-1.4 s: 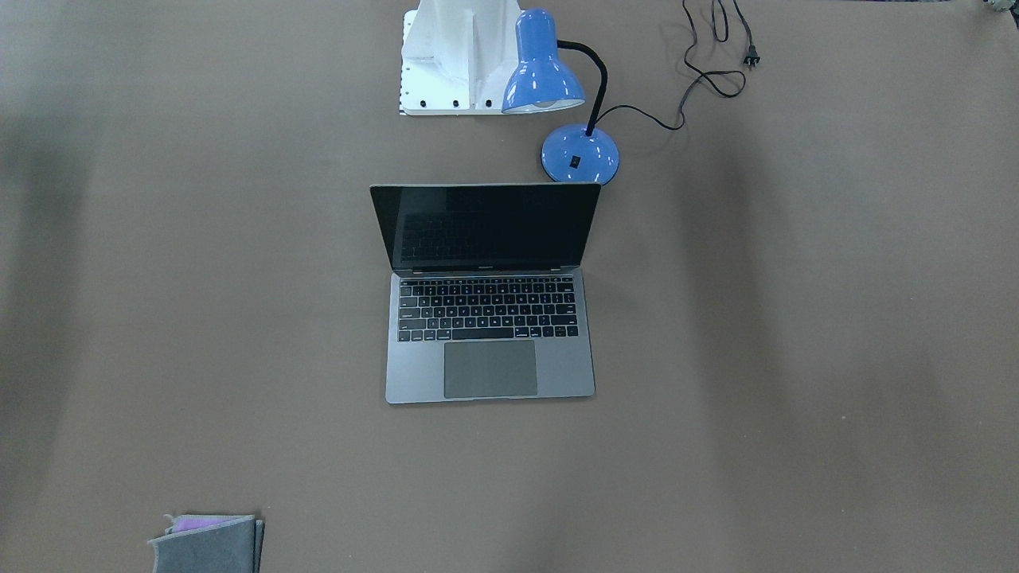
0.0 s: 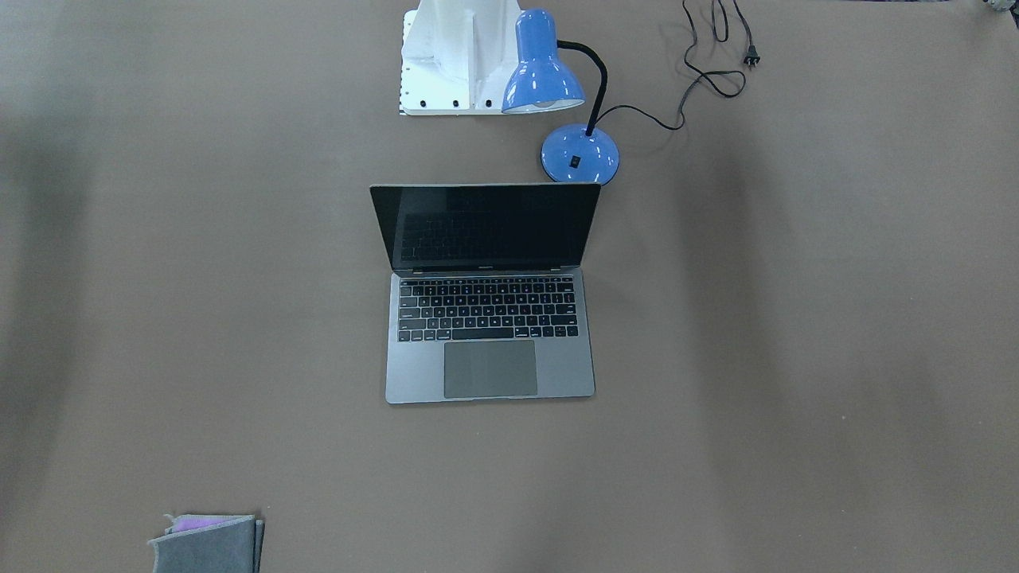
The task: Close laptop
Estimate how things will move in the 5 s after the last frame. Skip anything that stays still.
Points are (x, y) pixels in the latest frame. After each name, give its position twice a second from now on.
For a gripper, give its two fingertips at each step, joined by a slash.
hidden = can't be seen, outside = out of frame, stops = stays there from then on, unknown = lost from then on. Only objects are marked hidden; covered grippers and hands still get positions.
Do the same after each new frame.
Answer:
robot's left gripper: outside outside outside (945, 243)/(894, 251) (800, 224)/(755, 228) (699, 200)/(687, 199) (644, 183)/(644, 183) (613, 175)/(613, 175) (584, 173)/(584, 173) (558, 172)/(558, 172) (539, 182)/(539, 182)
robot's right gripper: outside outside outside (149, 250)/(93, 255) (249, 181)/(196, 189) (303, 142)/(277, 148) (326, 131)/(326, 131) (354, 125)/(354, 125) (377, 137)/(377, 137) (397, 163)/(397, 163) (399, 178)/(399, 178)

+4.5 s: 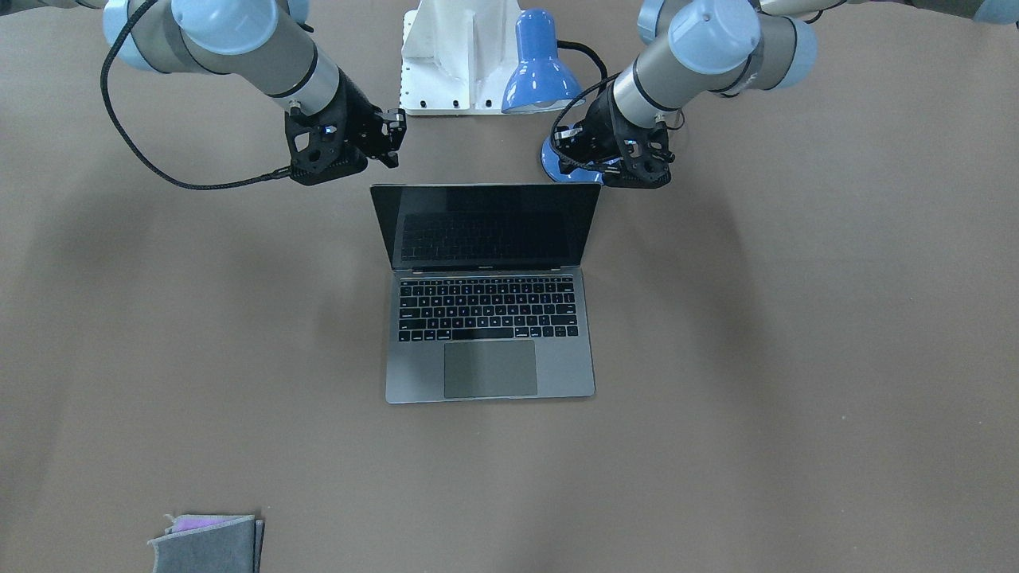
silver laptop: (487, 293) (488, 306) (488, 319) (489, 332) stops
robot's left gripper: (559, 172)/(559, 172) (539, 182)/(539, 182) (532, 221)/(532, 221) (541, 279)/(541, 279) (546, 302)/(546, 302) (542, 338)/(542, 338) (550, 365)/(550, 365) (551, 369)/(551, 369) (546, 368)/(545, 368) (634, 348)/(613, 353) (838, 317)/(787, 322)
robot's right gripper: (396, 162)/(396, 162) (399, 177)/(399, 177) (404, 203)/(404, 203) (411, 248)/(411, 248) (424, 308)/(424, 308) (436, 339)/(436, 339) (431, 362)/(431, 362) (425, 375)/(425, 375) (427, 376)/(425, 377) (380, 373)/(343, 378) (211, 356)/(137, 368)

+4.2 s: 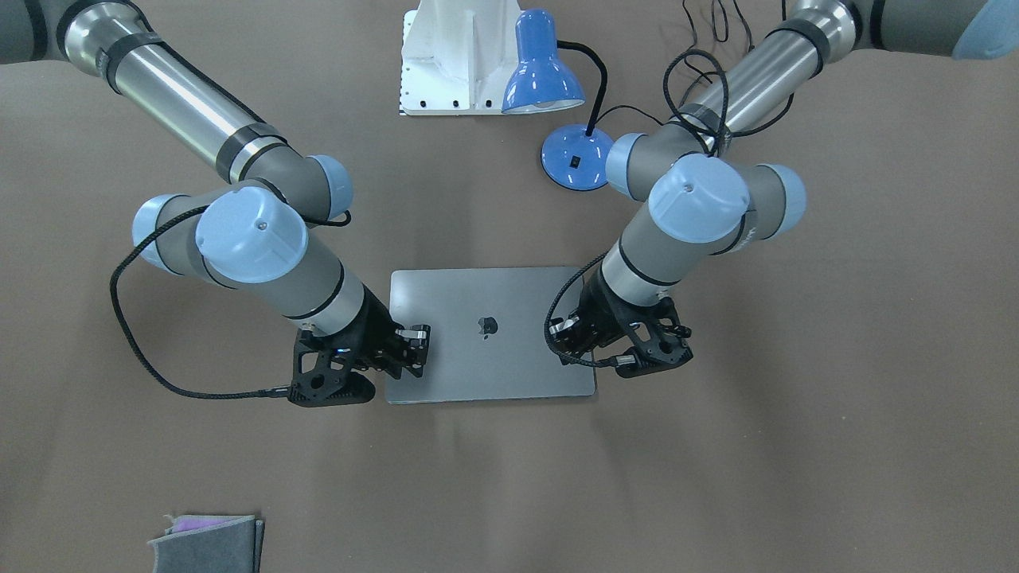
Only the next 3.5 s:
robot's left gripper: (560, 362)/(558, 363) (712, 337)/(674, 343) (922, 292)/(869, 294) outside/(1016, 232) outside outside outside outside
robot's right gripper: (419, 372)/(409, 373) (327, 368)/(269, 378) (116, 337)/(34, 351) outside outside outside outside outside

